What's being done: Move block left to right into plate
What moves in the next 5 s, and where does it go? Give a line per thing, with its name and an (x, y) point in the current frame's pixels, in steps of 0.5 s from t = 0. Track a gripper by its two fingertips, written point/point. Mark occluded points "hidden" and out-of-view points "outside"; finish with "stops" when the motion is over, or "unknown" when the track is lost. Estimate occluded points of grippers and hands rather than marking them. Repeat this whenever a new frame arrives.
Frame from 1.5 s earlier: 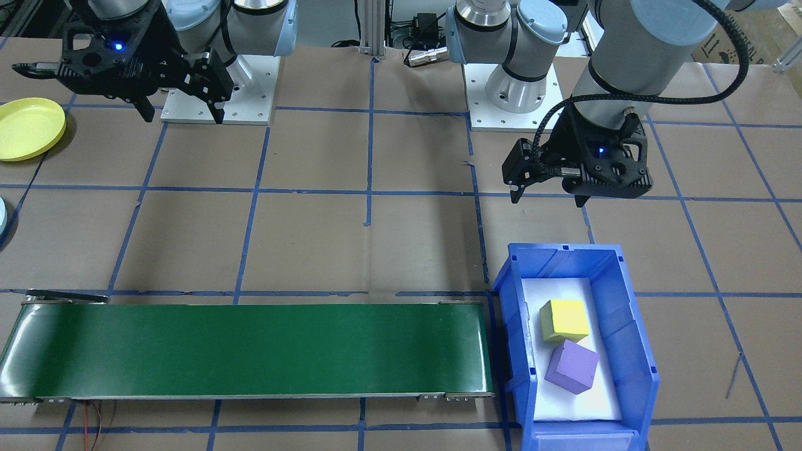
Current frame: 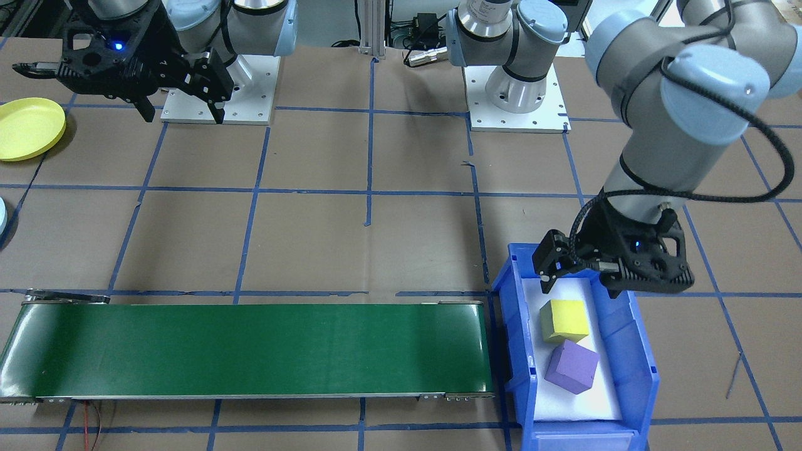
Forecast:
yellow block: (565, 319) (565, 319) (565, 319) (565, 320) (566, 321) (566, 321) (569, 324) (575, 328) (546, 320) (517, 312) (496, 319)
robot's left gripper: (609, 292)/(547, 288) (617, 329)/(558, 322) (604, 333)/(550, 325) (595, 325)/(544, 318) (599, 324)/(551, 316) (589, 324)/(543, 317) (573, 321)/(542, 316) (589, 322)/(557, 318) (605, 274)/(565, 268) (548, 287)/(509, 281) (509, 316)/(472, 311)

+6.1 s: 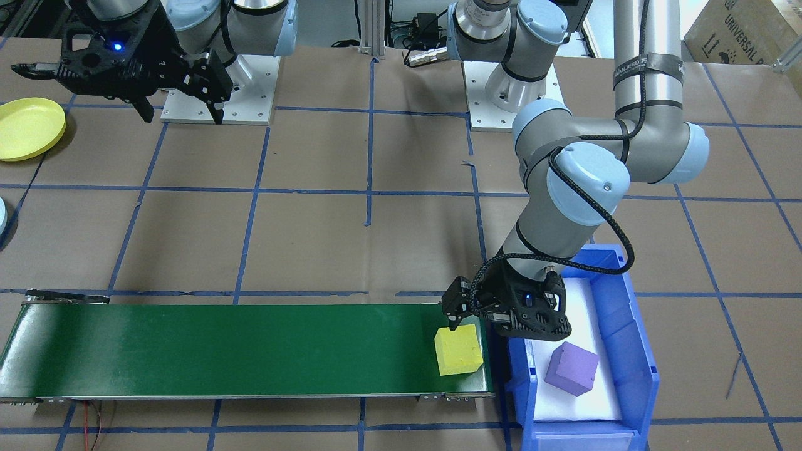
yellow block: (459, 350) (439, 350) (419, 350) (399, 350) (379, 350) (359, 350) (339, 350) (319, 350) (298, 350) (278, 351) (257, 351)
robot's left gripper: (506, 332)/(453, 327) (522, 323)/(464, 317) (571, 321)/(508, 315) (619, 339)/(556, 329) (639, 366)/(578, 345) (617, 376)/(563, 350) (607, 373)/(555, 346) (596, 371)/(548, 344) (593, 377)/(546, 349) (591, 378)/(547, 352) (580, 372)/(553, 357)
robot's right gripper: (217, 120)/(152, 118) (218, 120)/(153, 118) (206, 122)/(141, 121) (166, 143)/(105, 142) (136, 225)/(78, 225) (127, 284)/(74, 284) (118, 311)/(69, 308) (115, 327)/(67, 326) (125, 330)/(79, 335) (119, 325)/(71, 331) (120, 326)/(72, 332)

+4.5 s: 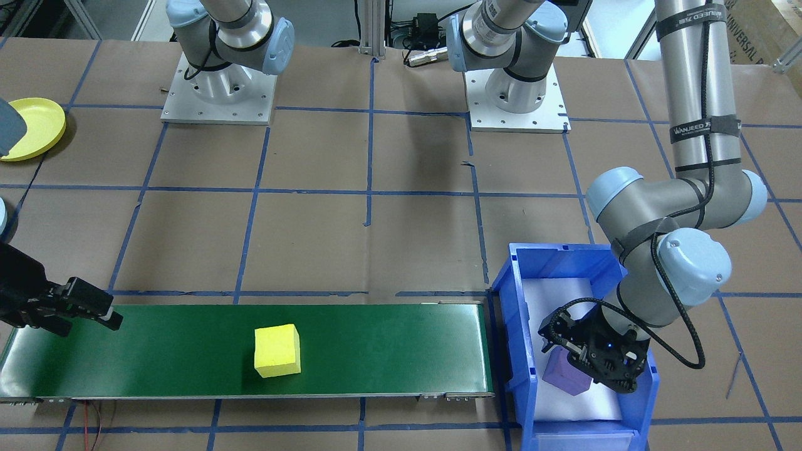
yellow block: (277, 351) (256, 351) (236, 351) (216, 351) (196, 351) (175, 351) (154, 351) (135, 352) (115, 352) (95, 352) (70, 351)
purple block: (569, 368) (581, 356) (593, 343) (572, 330) (498, 314) (455, 315) (442, 325) (438, 338) (434, 351) (418, 353) (399, 353)
robot's left gripper: (590, 377)/(548, 353) (581, 372)/(553, 357) (619, 366)/(585, 352) (593, 329)/(555, 319) (513, 313)/(477, 303) (464, 314)/(433, 300) (467, 335)/(437, 321) (480, 350)/(429, 326) (494, 339)/(438, 317) (524, 270)/(462, 250) (550, 227)/(485, 210)
robot's right gripper: (119, 325)/(71, 331) (120, 326)/(72, 332) (123, 325)/(77, 330) (124, 324)/(79, 330) (125, 326)/(80, 331) (117, 341)/(70, 349) (132, 340)/(87, 349) (140, 336)/(97, 345) (133, 335)/(89, 343) (110, 334)/(62, 339) (104, 335)/(55, 339)

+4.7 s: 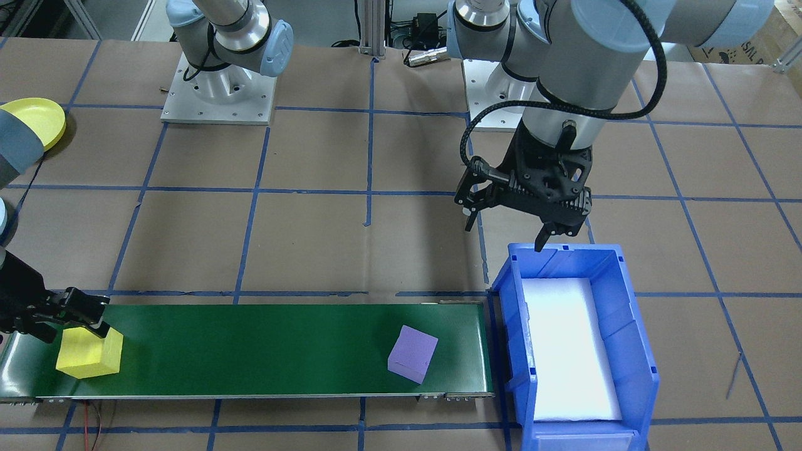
yellow block: (89, 352) (61, 350) (34, 348) (16, 347) hidden hidden hidden (15, 123) (17, 126) (19, 127) hidden
purple block: (412, 353) (392, 353) (372, 353) (352, 354) (332, 355) (311, 355) (290, 355) (270, 355) (249, 355) (228, 355) (208, 356)
robot's left gripper: (534, 247)/(470, 228) (560, 226)/(495, 211) (570, 227)/(505, 214) (563, 227)/(498, 212) (560, 227)/(496, 212) stops
robot's right gripper: (106, 333)/(57, 338) (101, 340)/(59, 343) (64, 352)/(51, 352) outside outside outside (19, 108)/outside (14, 114)/outside outside (23, 196)/outside (62, 253)/(20, 248)

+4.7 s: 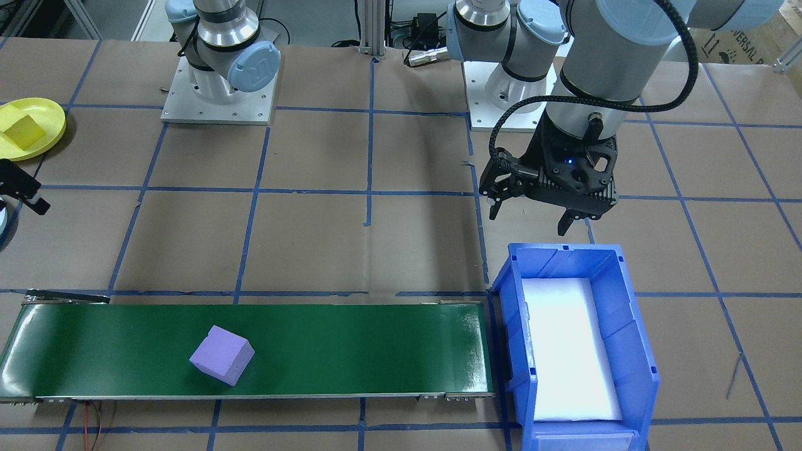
purple block: (222, 356) (201, 356) (180, 356) (159, 356) (138, 355) (113, 353) hidden hidden hidden hidden hidden
robot's right gripper: (43, 213)/(3, 212) (74, 275)/(34, 268) (117, 327)/(82, 314) (129, 356)/(95, 339) (138, 365)/(104, 348) (125, 368)/(107, 360) (88, 353)/(68, 349) outside outside outside outside

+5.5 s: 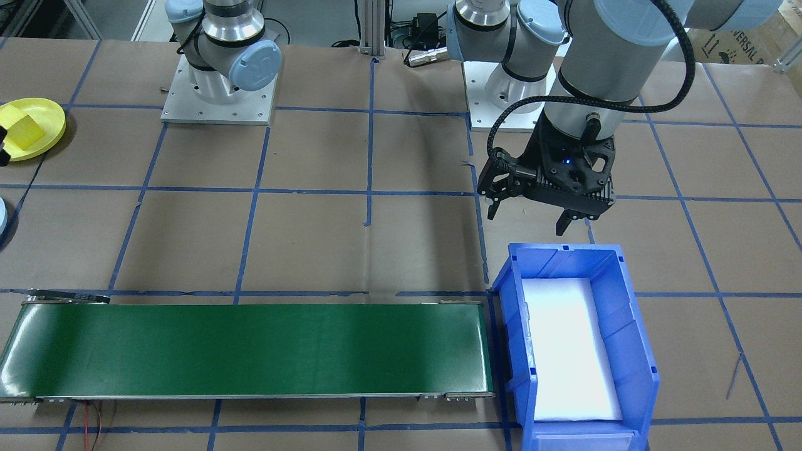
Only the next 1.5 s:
robot's right gripper: (6, 164)/outside (97, 142)/(32, 145) (204, 126)/(138, 132) (215, 125)/(147, 133)

